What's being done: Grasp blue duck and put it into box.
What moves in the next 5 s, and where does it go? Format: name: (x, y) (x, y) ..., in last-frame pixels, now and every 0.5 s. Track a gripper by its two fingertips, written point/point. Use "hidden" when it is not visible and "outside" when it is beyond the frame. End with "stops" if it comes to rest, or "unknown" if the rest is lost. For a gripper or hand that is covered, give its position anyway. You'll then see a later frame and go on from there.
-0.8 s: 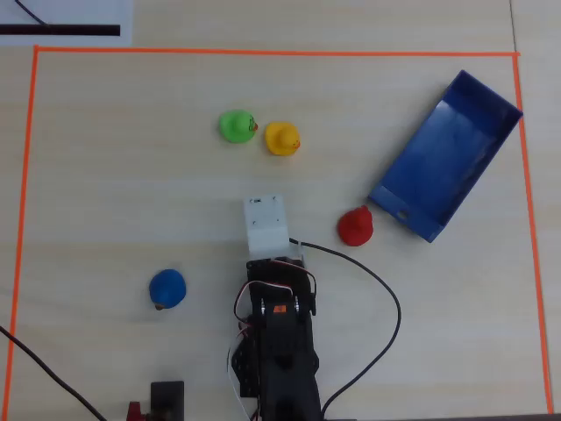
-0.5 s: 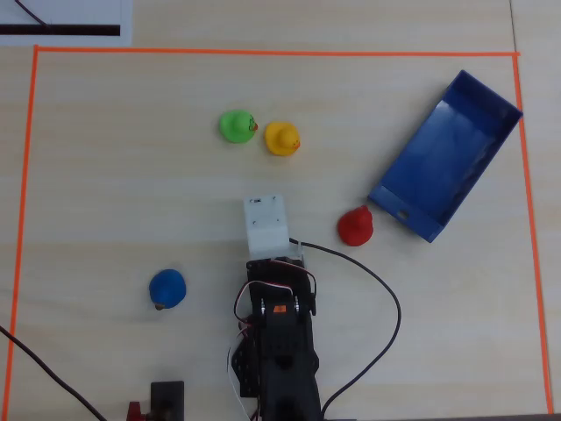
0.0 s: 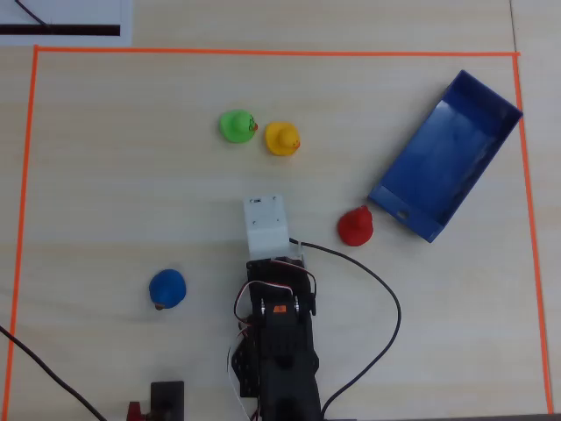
gripper: (275, 264)/(275, 264) (275, 264)/(275, 264) (275, 264)/(275, 264) (273, 264)/(273, 264) (264, 264)/(264, 264) (198, 255)/(171, 267) (199, 279)/(158, 297) (186, 275)/(145, 290) (198, 288)/(160, 300) (193, 274)/(184, 276) (249, 93)/(241, 91)

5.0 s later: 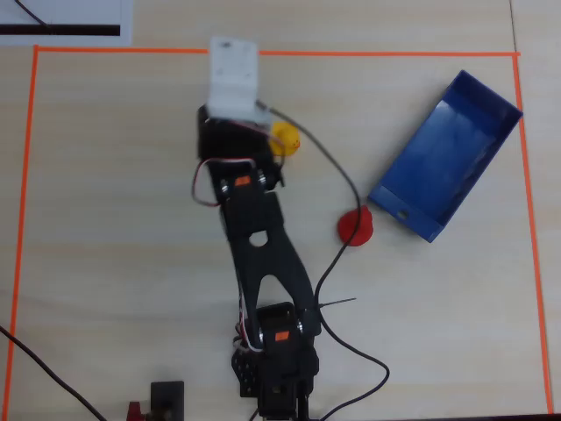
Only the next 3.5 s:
gripper: (249, 93)/(241, 91) (488, 123)/(484, 117) (449, 173)/(446, 168) (445, 176)/(424, 153) (369, 146)/(369, 146) (279, 259)/(279, 259) (276, 263)/(276, 263) (276, 263)/(275, 263)

